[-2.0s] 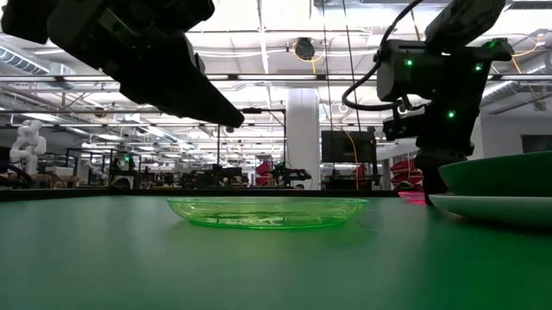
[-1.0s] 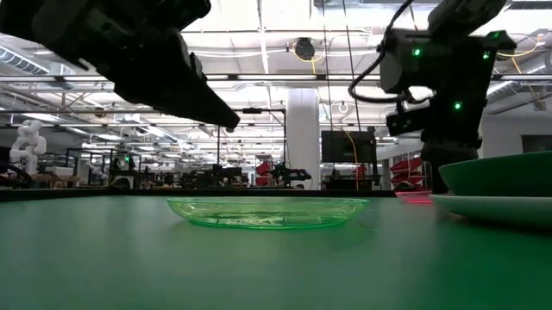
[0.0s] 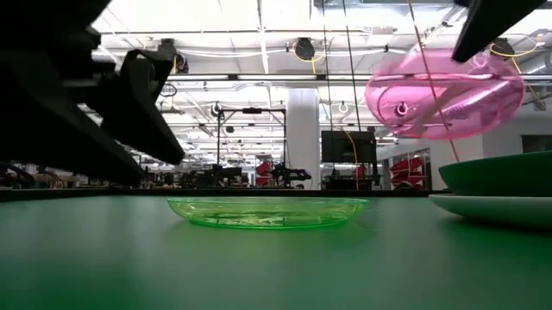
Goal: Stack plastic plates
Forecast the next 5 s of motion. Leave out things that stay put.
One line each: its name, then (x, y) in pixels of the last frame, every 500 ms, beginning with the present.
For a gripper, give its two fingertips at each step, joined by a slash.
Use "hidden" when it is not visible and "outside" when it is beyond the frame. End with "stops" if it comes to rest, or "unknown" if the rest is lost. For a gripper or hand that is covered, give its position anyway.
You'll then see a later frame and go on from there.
translucent green plastic plate: (268, 213) (269, 213) (272, 213) (274, 212) (274, 212) (273, 211) (268, 203) (276, 171) (364, 89) (443, 34) (490, 86)
translucent pink plastic plate: (444, 94) (488, 60) (539, 81) (550, 155) hidden hidden hidden hidden hidden hidden hidden
robot's left gripper: (178, 159)/(136, 176) (192, 187)/(161, 213) (202, 192)/(176, 216) (202, 194)/(175, 218) (203, 194)/(177, 217) (208, 199)/(183, 220) (199, 212)/(193, 217) (226, 173)/(226, 173) (328, 22)/(328, 22) outside outside
robot's right gripper: (447, 81)/(447, 81) outside outside outside outside outside outside outside outside outside outside

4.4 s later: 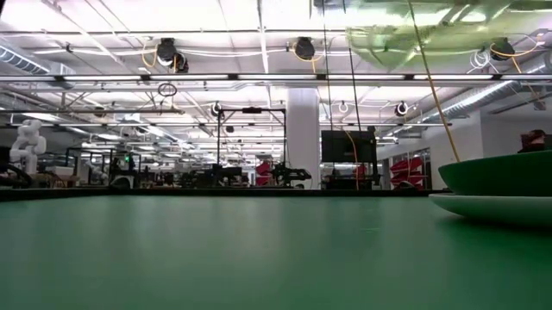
translucent green plastic plate: (434, 24) (481, 76) (527, 127) (547, 151) hidden hidden hidden hidden hidden hidden hidden
robot's left gripper: outside outside outside outside outside (430, 121)/(427, 116) (352, 155)/(352, 155) (347, 103)/(349, 102) (317, 126)/(320, 128) (267, 70)/(268, 69) (204, 85)/(203, 84)
robot's right gripper: outside outside outside outside outside outside outside outside outside (430, 86)/(430, 86) (389, 75)/(389, 75)

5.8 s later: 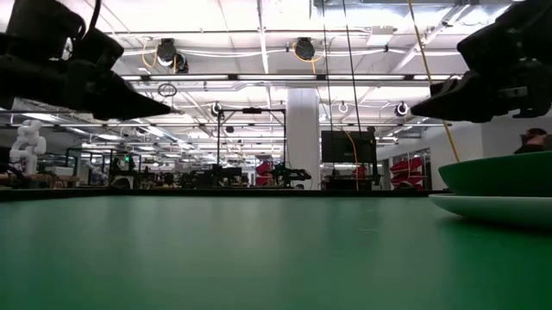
robot's left gripper: (173, 108)/(172, 108) (160, 98)/(160, 98) (145, 90)/(145, 90) (139, 76)/(139, 76) (139, 77)/(139, 77) (134, 75)/(134, 75) (134, 75)/(134, 75) (134, 75)/(134, 75) (133, 65)/(133, 65) stops
robot's right gripper: (415, 125)/(415, 125) (420, 128)/(420, 128) (426, 124)/(426, 124) (434, 97)/(434, 97) (435, 91)/(435, 91) stops

